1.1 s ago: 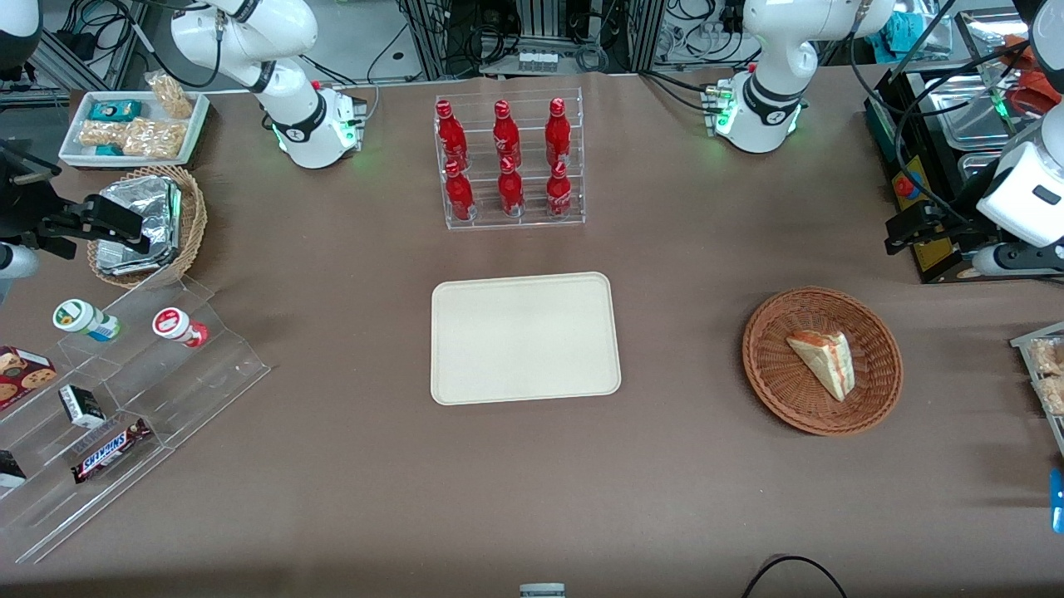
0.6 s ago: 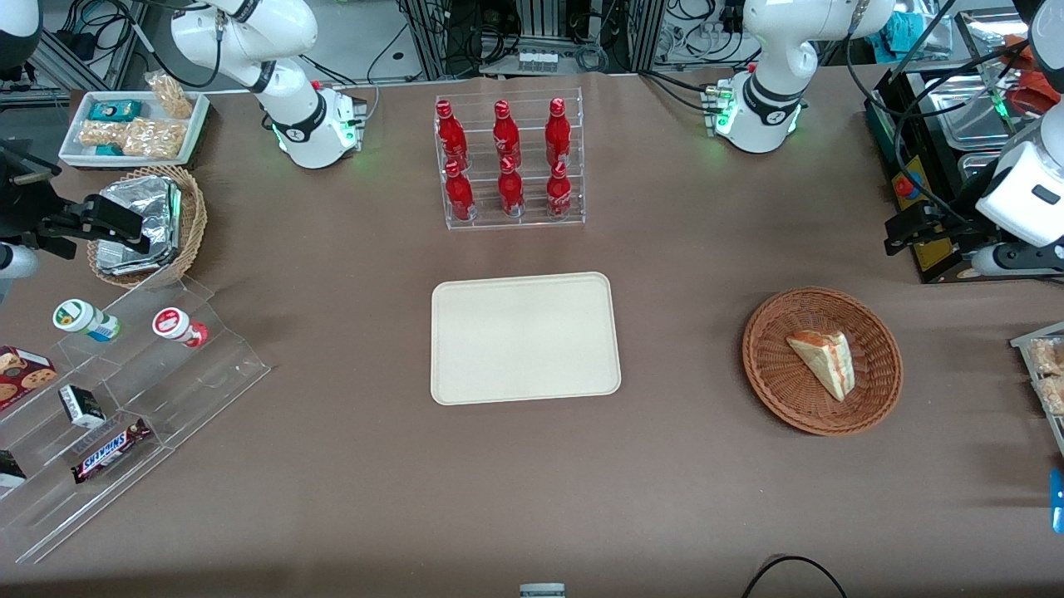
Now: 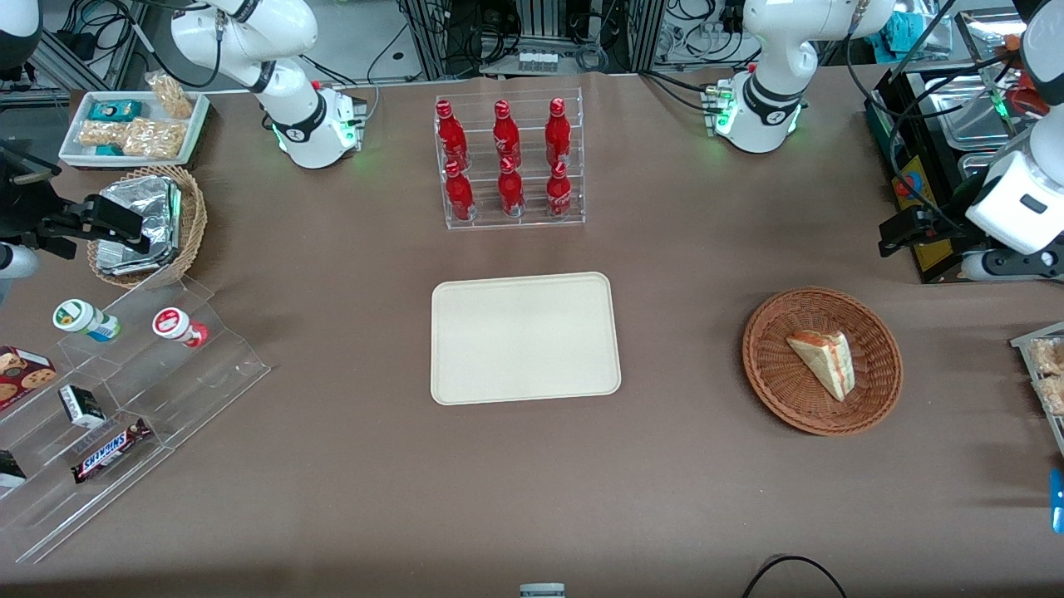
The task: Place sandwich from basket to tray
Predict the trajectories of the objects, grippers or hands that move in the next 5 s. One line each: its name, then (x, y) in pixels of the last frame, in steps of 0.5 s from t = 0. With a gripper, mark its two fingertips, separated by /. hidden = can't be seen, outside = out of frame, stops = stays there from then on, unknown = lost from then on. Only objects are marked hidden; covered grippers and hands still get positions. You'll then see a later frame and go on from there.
triangular sandwich: (825, 360) (825, 360) (825, 360) (825, 360) (825, 360) (818, 355) (767, 346) (660, 347) (554, 349) (530, 343) (514, 339)
gripper: (884, 251)/(949, 248) (852, 285)/(911, 282) (824, 323)/(875, 319) (826, 346)/(866, 326) (820, 367)/(847, 336) (821, 348)/(831, 338) (785, 336)/(792, 333) (651, 335)/(658, 335) (555, 329)/(563, 329) (516, 325)/(522, 324) (507, 323)/(522, 320)

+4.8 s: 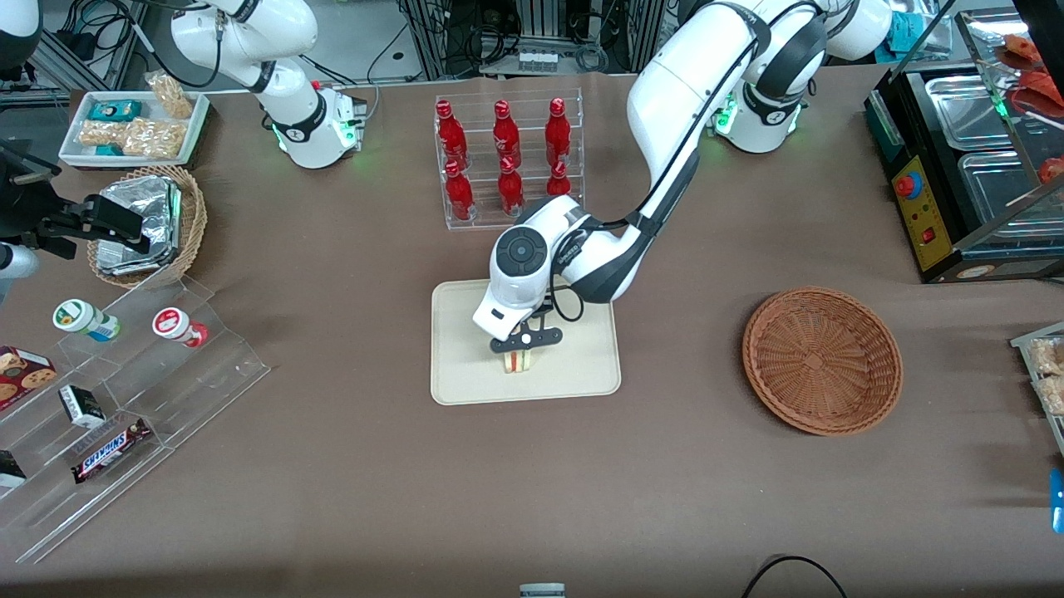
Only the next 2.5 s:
gripper: (511, 322)/(520, 321) (496, 319)/(532, 312) (545, 306)/(593, 293) (630, 315)/(681, 303) (709, 291)/(762, 284) (784, 260)/(842, 261)

